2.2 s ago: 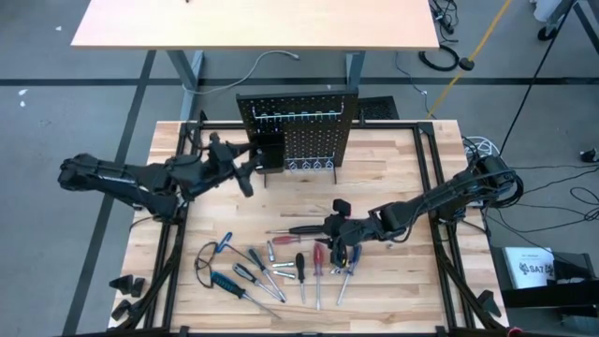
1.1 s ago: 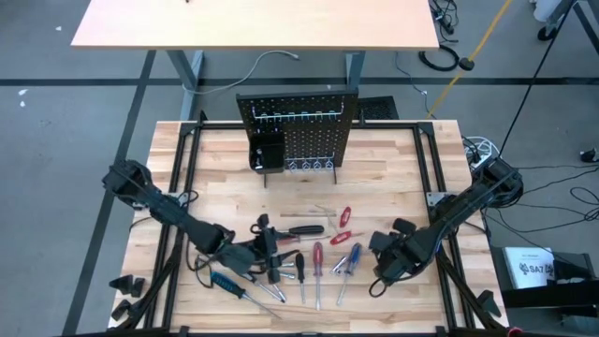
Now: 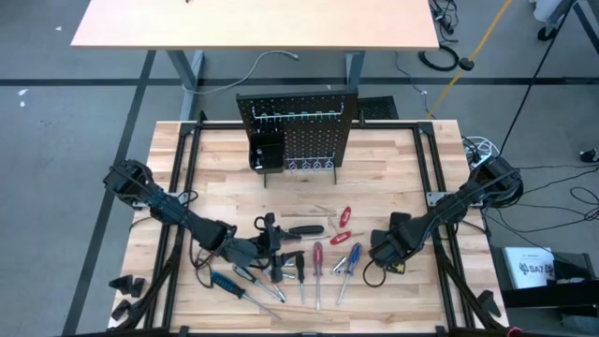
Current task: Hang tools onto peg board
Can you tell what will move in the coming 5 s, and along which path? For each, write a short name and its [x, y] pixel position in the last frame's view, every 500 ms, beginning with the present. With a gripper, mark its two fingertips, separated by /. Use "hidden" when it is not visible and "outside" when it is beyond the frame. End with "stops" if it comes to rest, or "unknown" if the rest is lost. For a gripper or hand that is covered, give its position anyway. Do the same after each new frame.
chrome socket: hidden hidden hidden hidden hidden hidden [316, 264] [307, 253] [306, 248] [305, 245] [293, 238]
robot's left gripper: [302, 237]/[304, 250] [302, 235]/[304, 248] [302, 235]/[304, 248] [302, 238]/[304, 252] [301, 244]/[302, 257] [299, 261]/[298, 275] [301, 260]/[300, 271] [307, 248]/[307, 258] [309, 242]/[309, 251] [308, 242]/[308, 246] [303, 237]/[303, 240]
robot's right gripper: [393, 252]/[394, 238] [391, 251]/[393, 238] [391, 249]/[393, 237] [391, 247]/[392, 240] [395, 249]/[396, 246] [340, 268]/[339, 265] [312, 269]/[311, 265] [302, 253]/[302, 249] [301, 250]/[301, 246] [300, 245]/[300, 242] [304, 245]/[304, 234]

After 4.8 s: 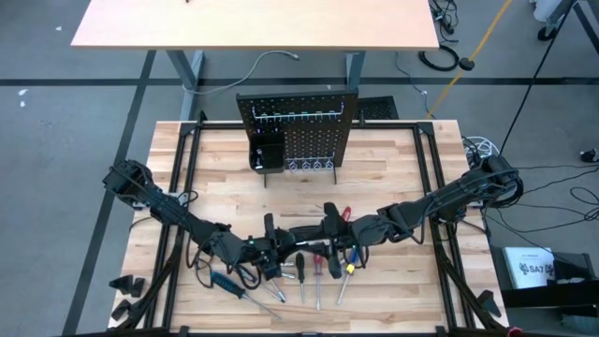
chrome socket: [304, 243] [277, 229] [251, 209] [224, 180] [246, 180] [254, 160] hidden hidden hidden [259, 161] [259, 161]
robot's left gripper: [307, 240]/[307, 243] [291, 233]/[292, 237] [243, 172]/[246, 176] [224, 159]/[227, 163] [260, 167]/[262, 171] [264, 150]/[266, 153] [262, 144]/[267, 151] [262, 143]/[268, 153] [259, 162]/[263, 174] [259, 199]/[260, 212] [262, 222]/[263, 235]
robot's right gripper: [300, 246]/[300, 238] [319, 238]/[320, 226] [328, 232]/[331, 221] [328, 234]/[330, 223] [326, 234]/[329, 224] [326, 234]/[329, 223] [326, 234]/[329, 223] [328, 234]/[330, 223] [333, 245]/[334, 234] [331, 256]/[332, 245] [338, 276]/[338, 264]

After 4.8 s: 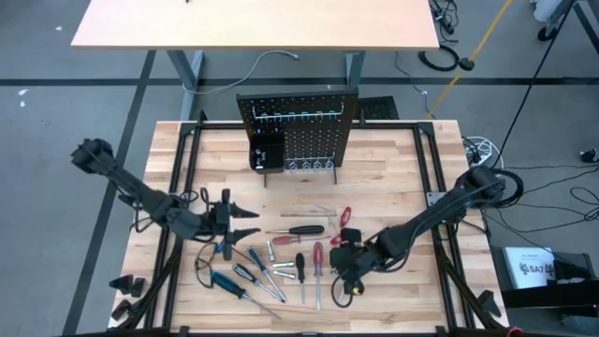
short chrome socket: [338, 271] hidden hidden hidden [307, 267] [304, 257] [302, 248] [299, 241] [301, 242] [301, 242] [290, 242]
robot's left gripper: [260, 216]/[261, 229] [266, 228]/[267, 241] [270, 232]/[271, 244] [272, 243]/[270, 257] [284, 259]/[283, 272] [293, 260]/[295, 269] [298, 248]/[300, 257] [302, 244]/[304, 253] [304, 240]/[306, 246] [301, 242]/[302, 244] [294, 240]/[295, 243]
robot's right gripper: [336, 271]/[336, 260] [338, 281]/[338, 269] [337, 273]/[337, 268] [328, 272]/[328, 269] [305, 270]/[305, 266] [300, 266]/[299, 261] [296, 254]/[295, 250] [293, 246]/[293, 241] [292, 246]/[292, 241] [293, 248]/[292, 243] [298, 252]/[297, 243]

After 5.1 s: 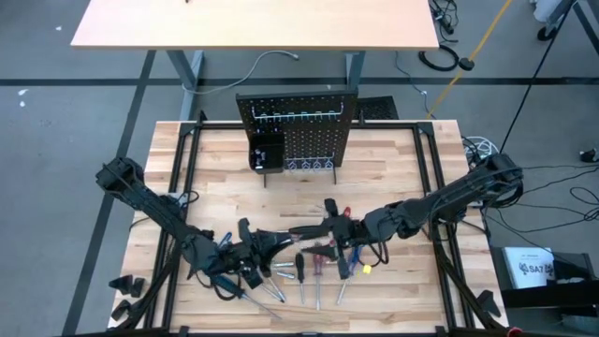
short chrome socket: [287, 242] [248, 186] [253, 164] hidden hidden hidden [265, 155] stops
robot's left gripper: [290, 237]/[291, 239] [252, 176]/[255, 180] [253, 155]/[256, 159] [262, 151]/[265, 155] [260, 146]/[267, 154] [260, 147]/[266, 158] [253, 192]/[256, 206] [253, 236]/[253, 250] [260, 243]/[260, 257] [259, 237]/[260, 251] [260, 237]/[260, 251]
robot's right gripper: [303, 249]/[302, 239] [314, 234]/[315, 225] [316, 235]/[317, 226] [316, 235]/[317, 226] [316, 235]/[317, 226] [317, 235]/[318, 226] [321, 236]/[322, 227] [311, 256]/[312, 247] [297, 268]/[296, 258] [289, 269]/[288, 258] [290, 267]/[289, 258]

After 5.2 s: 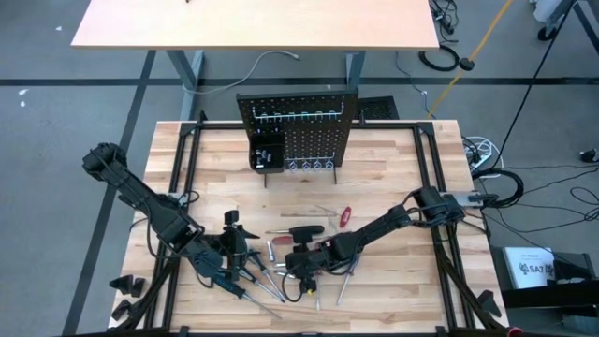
slim chrome socket: [285, 265] [286, 262] [295, 261] [294, 260] [293, 260] [291, 257] [289, 253] [288, 251] [288, 246] [283, 220] [276, 181]
robot's left gripper: [260, 237]/[260, 251] [260, 239]/[260, 253] [273, 251]/[270, 264] [285, 258]/[282, 271] [291, 251]/[288, 263] [293, 247]/[291, 260] [293, 246]/[292, 255] [292, 249]/[292, 252] [292, 248]/[292, 251] [279, 211]/[280, 214] [274, 166]/[276, 168]
robot's right gripper: [291, 267]/[290, 259] [297, 259]/[297, 256] [303, 262]/[302, 258] [300, 260]/[300, 257] [298, 260]/[298, 257] [297, 254]/[297, 250] [297, 253]/[297, 249] [297, 250]/[297, 246] [303, 253]/[303, 238] [320, 240]/[322, 224] [320, 240]/[323, 225]

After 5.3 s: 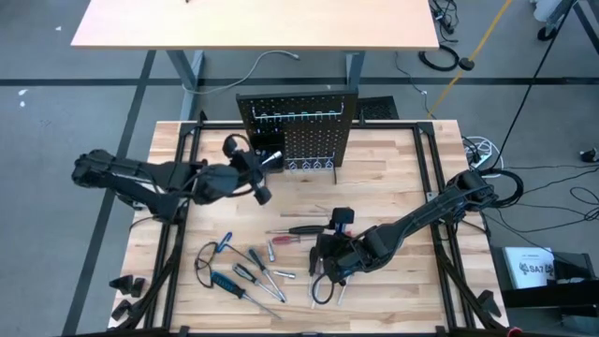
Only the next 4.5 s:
long chrome socket: [285, 274] [285, 274] [285, 274] [285, 274] [285, 274] [285, 274] [285, 274] [287, 269] [289, 264] [290, 261]
robot's left gripper: [272, 155]/[274, 157] [272, 149]/[275, 153] [268, 143]/[274, 151] [271, 184]/[273, 195] [265, 239]/[263, 250] [266, 242]/[265, 252] [271, 246]/[270, 256] [271, 246]/[271, 256] [271, 253]/[269, 263] [273, 254]/[271, 265]
robot's right gripper: [321, 241]/[323, 226] [321, 241]/[323, 226] [321, 242]/[323, 227] [324, 248]/[325, 232] [304, 272]/[303, 255] [291, 276]/[290, 260] [288, 279]/[289, 265] [291, 270]/[291, 267] [297, 265]/[298, 262] [299, 262]/[299, 258]

